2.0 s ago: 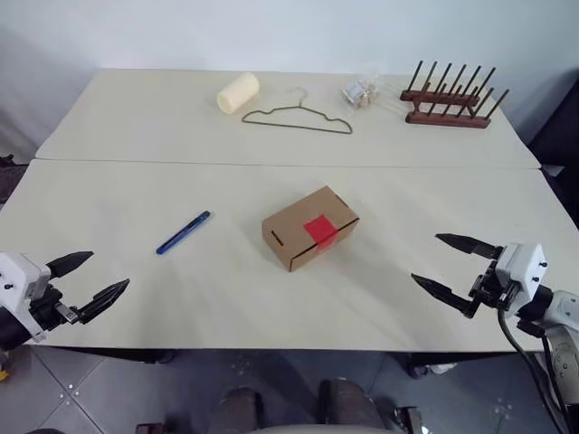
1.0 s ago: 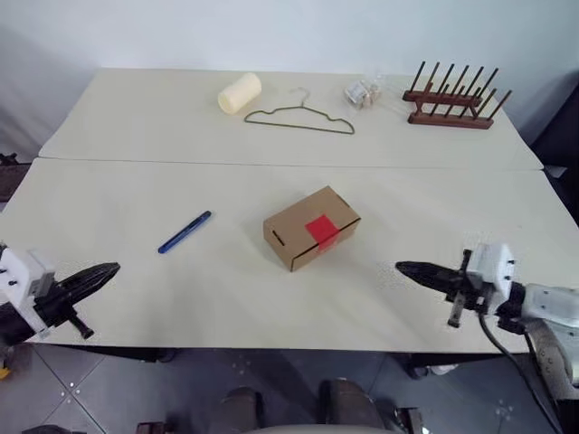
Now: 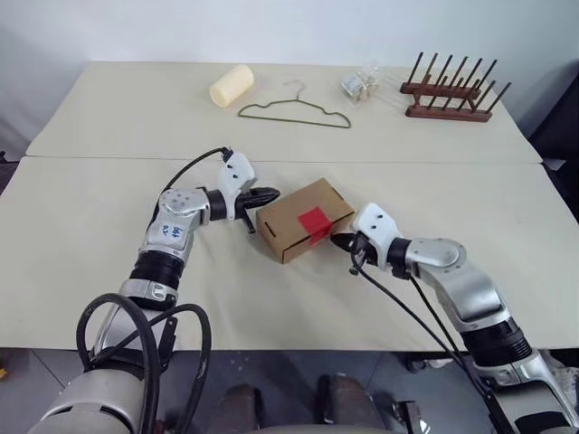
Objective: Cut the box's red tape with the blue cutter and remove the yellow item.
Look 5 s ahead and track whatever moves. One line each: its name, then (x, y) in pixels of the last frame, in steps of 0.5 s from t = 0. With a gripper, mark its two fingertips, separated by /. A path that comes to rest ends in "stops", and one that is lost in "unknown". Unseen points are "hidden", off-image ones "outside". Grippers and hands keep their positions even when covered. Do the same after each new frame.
cardboard box with red tape: (305, 220) (319, 220) (324, 220) (322, 224) (328, 230) (329, 235) (339, 235) (333, 236) (337, 235) (342, 236) (349, 237)
blue cutter: hidden (183, 230) (180, 230) (181, 230) (178, 231) (177, 232) (189, 228) (180, 232) (186, 230) (195, 229) (272, 281)
left gripper: (280, 191)/(280, 193) (295, 222)/(295, 225) (303, 225)/(303, 228) (301, 230)/(301, 232) (248, 237)/(254, 246) (152, 237)/(168, 256) (27, 279)/(59, 298) (124, 220)/(152, 240) (163, 228)/(183, 245) (181, 237)/(186, 243) (255, 279)/(254, 286)
right gripper: (330, 236)/(330, 239) (336, 201)/(336, 204) (342, 196)/(342, 198) (342, 201)/(342, 204) (373, 198)/(369, 211) (420, 188)/(408, 218) (414, 188)/(408, 245) (420, 195)/(413, 255) (413, 206)/(404, 265) (414, 202)/(403, 260) (428, 251)/(421, 303)

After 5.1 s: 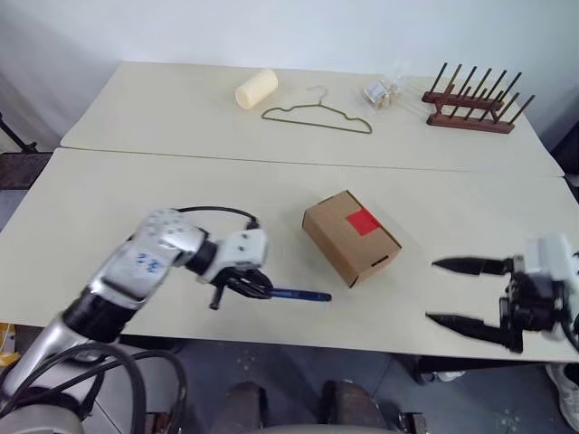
blue cutter: (291, 294) (322, 302) (338, 303) (337, 302) (337, 302) (335, 300) (339, 282) (352, 262) (358, 260) (359, 259) (378, 242)
left gripper: (272, 289)/(271, 297) (303, 296)/(301, 303) (316, 297)/(314, 304) (315, 297)/(313, 304) (315, 297)/(313, 304) (314, 294)/(312, 301) (318, 274)/(315, 282) (329, 253)/(326, 262) (335, 252)/(332, 260) (337, 251)/(334, 260) (332, 234)/(330, 241)
right gripper: (432, 263)/(425, 315) (384, 292)/(382, 319) (354, 302)/(354, 306) (356, 297)/(356, 300) (339, 298)/(339, 302) (356, 288)/(356, 295) (392, 277)/(391, 286) (372, 274)/(373, 277) (357, 260)/(358, 262) (354, 260)/(355, 262) (381, 243)/(381, 247)

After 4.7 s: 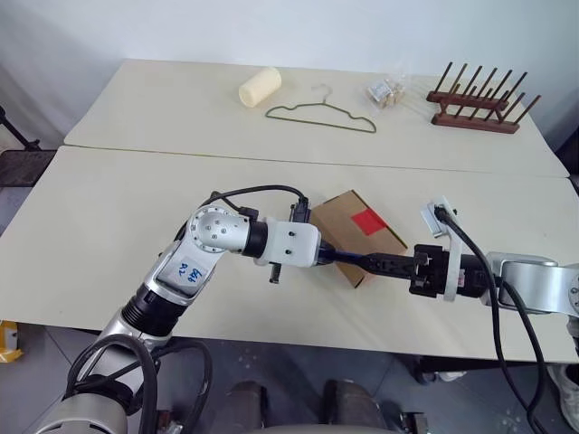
blue cutter: (358, 259) (392, 230) (425, 200) (401, 191) (401, 193) (399, 199) (399, 199) (398, 198) (396, 198) (397, 199) (398, 205)
left gripper: (337, 251)/(334, 260) (329, 222)/(328, 228) (322, 193)/(321, 196) (334, 204)/(334, 207) (348, 203)/(348, 205) (351, 210)/(350, 213) (352, 216)/(351, 219) stops
right gripper: (355, 260)/(356, 263) (399, 231)/(398, 236) (443, 201)/(441, 208) (413, 191)/(411, 197) (409, 193)/(406, 199) (407, 199)/(404, 205) (406, 199)/(403, 204) (404, 198)/(401, 203) (402, 199)/(400, 205) (405, 201)/(402, 206) (405, 206)/(402, 212)

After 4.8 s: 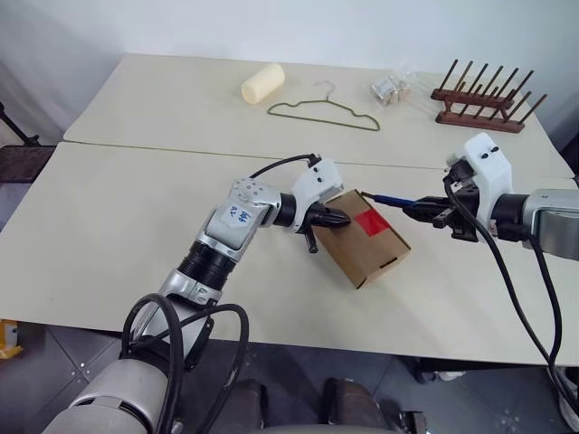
blue cutter: (398, 203) (398, 208) (398, 207) (399, 191) (393, 204) (396, 199) (397, 211) (411, 224) (425, 237) (453, 226) (479, 216)
left gripper: (351, 219)/(350, 222) (351, 219)/(350, 222) (350, 220)/(349, 222) (350, 220)/(349, 223) (349, 221)/(348, 224) (349, 222)/(348, 224) (349, 222)/(348, 224) (350, 222)/(349, 225) (350, 222)/(349, 225) (347, 217)/(346, 220) (328, 211)/(328, 214)
right gripper: (404, 204)/(402, 210) (405, 209)/(402, 215) (406, 209)/(403, 214) (406, 193)/(404, 199) (401, 205)/(398, 211) (404, 201)/(401, 206) (407, 211)/(404, 217) (422, 224)/(418, 231) (437, 236)/(431, 244) (464, 228)/(459, 236) (495, 214)/(486, 221)

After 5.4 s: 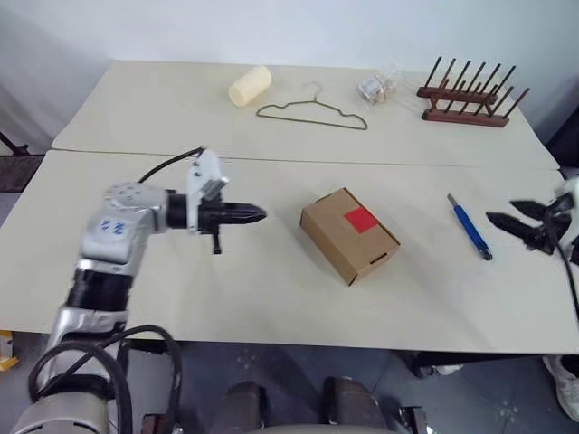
cardboard box with red tape: (349, 235) (355, 236) (345, 241) (334, 248) (334, 258) (341, 260) (344, 260) (340, 259) (345, 259) stops
left gripper: (267, 213)/(267, 216) (291, 241)/(291, 243) (303, 243)/(303, 246) (303, 248)/(303, 251) (304, 260)/(304, 263) (273, 260)/(273, 262) (310, 236)/(310, 239) (348, 239)/(347, 241) (348, 240)/(347, 243) (345, 241)/(345, 244) (341, 242)/(340, 245)
right gripper: (509, 202)/(486, 213) (395, 214)/(395, 217) (378, 239)/(378, 243) (364, 270)/(364, 273) (363, 286)/(363, 289) (394, 268)/(391, 278) (397, 252)/(385, 267) (388, 242)/(366, 256) (397, 240)/(374, 260) (405, 239)/(383, 258) (416, 233)/(399, 242)

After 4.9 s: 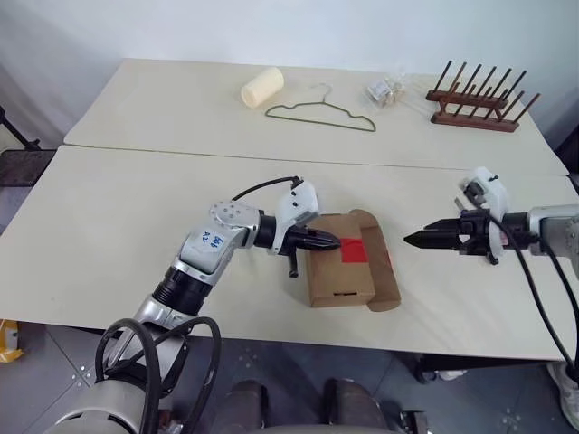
cardboard box with red tape: (347, 259) (347, 259) (346, 259) (343, 257) (360, 250) (391, 239) (422, 228) (421, 233) (421, 238) stops
left gripper: (341, 242)/(340, 245) (341, 242)/(340, 245) (340, 242)/(339, 244) (339, 241)/(339, 244) (350, 236)/(350, 239) (368, 228)/(368, 231) (387, 220)/(387, 222) (369, 235)/(369, 238) (416, 225)/(415, 229) (427, 248)/(426, 251) (401, 247)/(400, 250)
right gripper: (422, 228)/(404, 239) (388, 251)/(381, 257) (371, 257)/(368, 261) (366, 258)/(363, 261) (386, 246)/(382, 250) (418, 227)/(414, 232) (450, 208)/(446, 213) (449, 210)/(444, 215) (451, 214)/(447, 220) (453, 213)/(450, 219) (457, 212)/(454, 218)

